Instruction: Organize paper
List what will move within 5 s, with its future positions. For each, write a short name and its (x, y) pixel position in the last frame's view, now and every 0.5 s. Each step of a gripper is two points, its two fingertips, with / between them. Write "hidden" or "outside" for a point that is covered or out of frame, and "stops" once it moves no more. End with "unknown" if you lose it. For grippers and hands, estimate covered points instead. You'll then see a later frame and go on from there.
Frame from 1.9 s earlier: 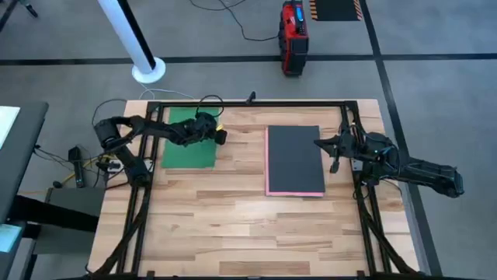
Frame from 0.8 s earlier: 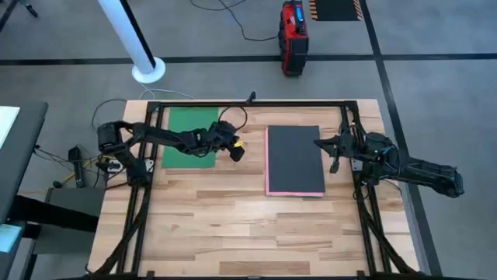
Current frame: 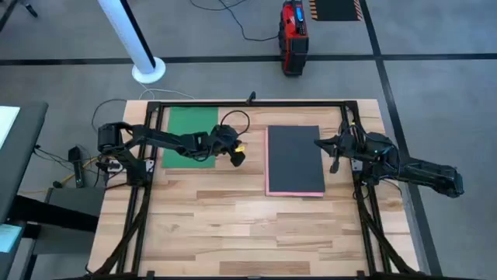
right gripper: (314, 142)/(314, 140) (307, 138)/(307, 136) (309, 137)/(309, 134) (311, 135)/(312, 132) (312, 134)/(312, 130) (310, 133)/(311, 130) stops

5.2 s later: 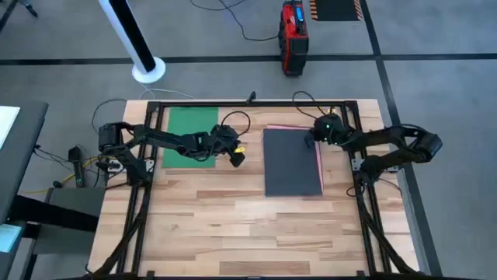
dark gray paper sheet: (292, 162) (292, 157) (286, 165) (279, 172) (274, 179) (272, 181) (271, 183) (269, 186) (258, 196) (241, 209) (229, 220)
left gripper: (231, 151)/(231, 146) (233, 149)/(233, 144) (240, 146)/(239, 140) (247, 143)/(246, 136) (254, 142)/(252, 134) (258, 147)/(256, 140) (262, 152)/(260, 145) (258, 162)/(258, 158) (249, 177)/(250, 174) (242, 191)/(243, 188) (234, 202)/(235, 199)
right gripper: (308, 136)/(309, 132) (307, 133)/(308, 130) (299, 135)/(299, 132) (291, 137)/(291, 134) (284, 139)/(284, 136) (282, 141)/(282, 138) stops

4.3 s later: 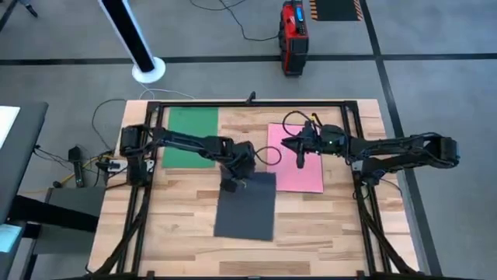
dark gray paper sheet: (246, 205) (234, 215) (221, 226) (210, 229) (203, 224) (197, 223) (195, 222) (198, 222) (200, 221) stops
left gripper: (245, 187)/(246, 184) (237, 198)/(238, 195) (229, 209)/(231, 206) (219, 210)/(221, 208) (208, 203)/(210, 201) (203, 204)/(205, 201) (202, 203)/(204, 200) (207, 200)/(208, 198) (211, 198)/(213, 196) (215, 196)/(217, 194) (216, 195)/(218, 193)

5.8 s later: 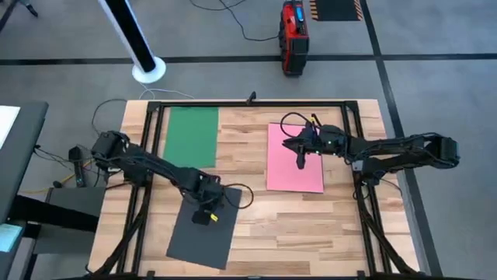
dark gray paper sheet: (204, 224) (204, 223) (200, 219) (194, 219) (190, 218) (190, 216) (192, 215) (187, 216) (183, 218) stops
left gripper: (214, 211)/(216, 208) (213, 210)/(214, 208) (208, 208)/(209, 206) (202, 209)/(203, 207) (198, 209)/(200, 207) (198, 208)/(200, 205) (198, 206)/(200, 204) (194, 207)/(195, 205) (191, 208)/(192, 206) (197, 207)/(198, 205) (212, 201)/(213, 199)

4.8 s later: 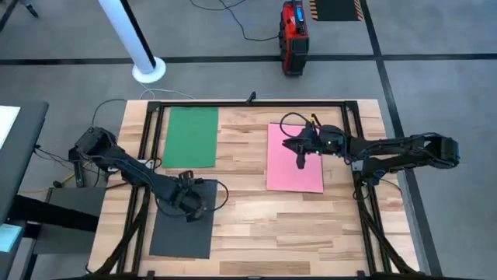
pink paper sheet: (295, 158) (295, 158) (295, 158) (297, 158) (304, 157) (309, 156) (311, 154) (314, 152) stops
left gripper: (204, 206)/(206, 204) (224, 193)/(224, 191) (236, 176)/(236, 174) (237, 161)/(237, 159) (237, 155)/(237, 153) (234, 147)/(234, 145) (228, 139)/(228, 137) stops
right gripper: (282, 143)/(282, 141) (290, 147)/(290, 144) (295, 150)/(296, 148) (296, 152)/(297, 150) (303, 149)/(304, 147) (304, 151)/(305, 149) (301, 154)/(302, 152) (305, 152)/(306, 150) (306, 155)/(306, 152) (304, 165)/(305, 161) (303, 176)/(303, 170)

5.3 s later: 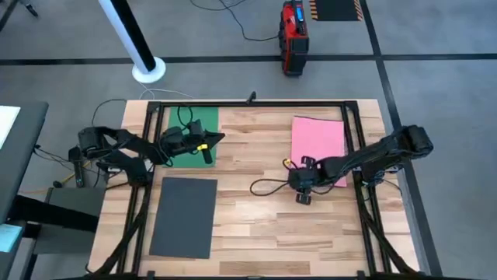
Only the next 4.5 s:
pink paper sheet: (318, 151) (316, 150) (316, 150) (316, 150) (316, 150) (316, 150) (315, 150) (309, 153) (297, 157) (294, 156)
right gripper: (302, 183)/(302, 175) (297, 182)/(297, 173) (297, 182)/(297, 174) (296, 180)/(296, 173) (295, 179)/(295, 173) (294, 177)/(295, 173) (294, 177)/(294, 174) (287, 179)/(288, 176) (275, 177)/(276, 173) (269, 172)/(270, 169)

